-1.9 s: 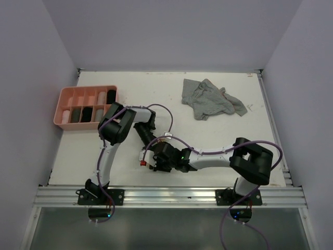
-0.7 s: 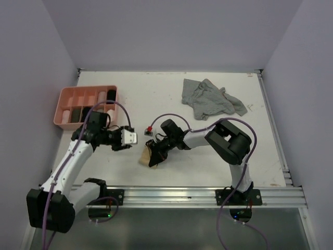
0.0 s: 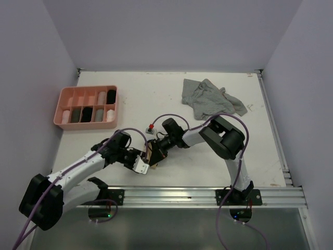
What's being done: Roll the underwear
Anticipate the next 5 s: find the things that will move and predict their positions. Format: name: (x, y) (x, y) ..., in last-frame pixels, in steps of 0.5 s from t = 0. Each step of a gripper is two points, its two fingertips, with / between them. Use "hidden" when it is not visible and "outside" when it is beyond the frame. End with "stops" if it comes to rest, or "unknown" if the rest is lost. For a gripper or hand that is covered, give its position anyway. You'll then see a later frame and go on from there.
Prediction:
robot's left gripper: (146, 158)/(143, 166) (147, 163)/(147, 163) (149, 162)/(149, 162) (156, 159)/(156, 159) (155, 159)/(155, 159) (154, 161)/(154, 161) (154, 144)/(154, 146) (126, 104)/(128, 110) (130, 141)/(130, 151) (141, 155)/(139, 165) (146, 159)/(145, 163)
robot's right gripper: (150, 165)/(150, 165) (149, 165)/(151, 164) (159, 132)/(166, 128) (171, 146)/(176, 139) (165, 167)/(168, 156) (155, 166)/(156, 159) (155, 163)/(155, 162) (149, 168)/(149, 167) (148, 163)/(148, 163) stops

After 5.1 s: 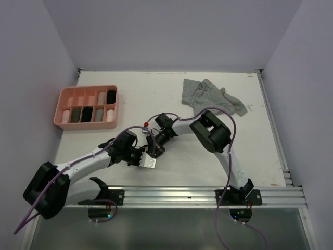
beige underwear: hidden hidden (155, 153) (152, 152) (149, 154) (147, 156) (145, 158) (143, 160) (145, 159) (145, 158) hidden
robot's left gripper: (146, 160)/(145, 163) (147, 159)/(146, 162) (151, 157)/(150, 159) (151, 155)/(151, 155) (150, 157)/(150, 158) (149, 159)/(149, 160) (150, 141)/(149, 143) (128, 104)/(129, 110) (132, 148)/(131, 158) (144, 154)/(141, 163) (146, 158)/(144, 162)
robot's right gripper: (148, 162)/(148, 162) (151, 150)/(154, 151) (174, 120)/(181, 118) (172, 147)/(178, 138) (156, 164)/(158, 152) (152, 166)/(153, 157) (151, 164)/(152, 161) (147, 164)/(148, 162) stops

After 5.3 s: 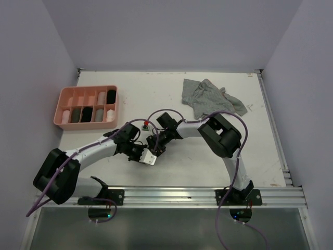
beige underwear: hidden hidden (149, 155) (149, 155) (149, 155) (148, 155) (144, 154) (141, 153) (141, 152) hidden hidden
robot's left gripper: (147, 158)/(145, 162) (149, 157)/(147, 161) (151, 155)/(150, 158) (152, 153)/(152, 155) (152, 154)/(152, 155) (152, 154)/(152, 155) (148, 137)/(148, 139) (118, 99)/(121, 107) (128, 147)/(127, 158) (141, 146)/(139, 157) (143, 149)/(142, 154)
robot's right gripper: (148, 162)/(150, 161) (154, 150)/(157, 148) (173, 131)/(178, 126) (165, 152)/(169, 144) (156, 160)/(159, 149) (154, 159)/(155, 152) (152, 155)/(152, 152) (146, 156)/(147, 154) stops

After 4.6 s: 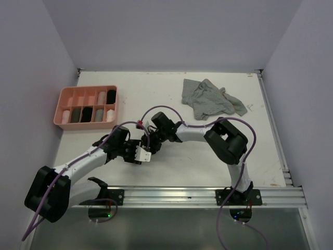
beige underwear: hidden hidden (135, 139) (111, 97) (83, 76) (86, 84) (90, 89) (92, 94) stops
robot's left gripper: (142, 147)/(140, 157) (143, 149)/(142, 153) (140, 151)/(140, 155) (113, 93)/(117, 96) (80, 78)/(84, 78) (84, 85)/(88, 86) (90, 92)/(94, 92) (90, 95)/(94, 95) (91, 101)/(95, 102) (90, 96)/(96, 97) (86, 90)/(95, 92)
robot's right gripper: (145, 155)/(146, 153) (146, 154)/(147, 152) (162, 134)/(169, 131) (170, 121)/(182, 117) (173, 123)/(185, 119) (175, 128)/(188, 124) (176, 131)/(189, 127) (177, 132)/(189, 128) (177, 133)/(190, 128) (178, 132)/(191, 127) (180, 128)/(193, 124)

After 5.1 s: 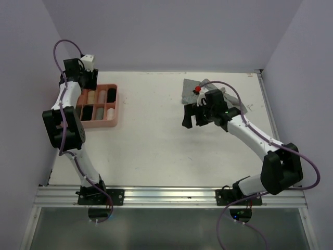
plain grey underwear: (232, 102) (232, 102) (232, 102) (233, 101) (236, 83) (186, 122) (188, 146) (189, 152) (185, 152) (180, 151) (173, 150)
robot's left gripper: (86, 83)/(96, 85) (104, 67)/(115, 74) (106, 83)/(117, 89) (106, 83)/(117, 90) (107, 85)/(118, 91) (111, 97)/(120, 105) (141, 134)/(143, 142) (167, 150)/(167, 158) (174, 152)/(174, 153) (153, 146)/(153, 146) (146, 142)/(146, 146)
robot's right gripper: (183, 124)/(198, 119) (221, 103)/(233, 106) (229, 97)/(241, 100) (233, 100)/(233, 100) (233, 73)/(234, 73) (190, 114)/(193, 113) (197, 143)/(206, 141) (206, 146)/(215, 146) (209, 146)/(218, 146) (207, 146)/(214, 146) (197, 149)/(202, 148)

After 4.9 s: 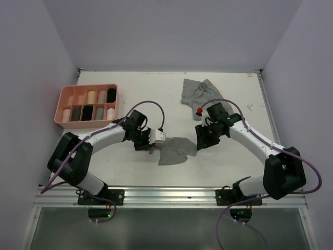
plain grey underwear: (173, 150) (173, 150) (173, 150) (173, 150) (174, 148) (176, 150) (178, 153) (179, 154) (179, 149) (179, 143) (179, 141)
robot's left gripper: (148, 145)/(148, 149) (144, 138)/(145, 144) (147, 144)/(148, 152) (150, 148)/(152, 155) (150, 146)/(150, 146) (148, 134)/(148, 134) (142, 135)/(142, 135) (144, 143)/(144, 143) (151, 119)/(152, 122) (144, 112)/(149, 118) (152, 131)/(155, 135)
robot's right gripper: (198, 148)/(203, 147) (195, 154)/(201, 154) (192, 155)/(197, 156) (191, 154)/(191, 154) (193, 145)/(193, 145) (196, 135)/(196, 135) (208, 137)/(208, 137) (204, 143)/(204, 143) (200, 123)/(205, 126) (203, 123)/(204, 124) (201, 140)/(202, 140)

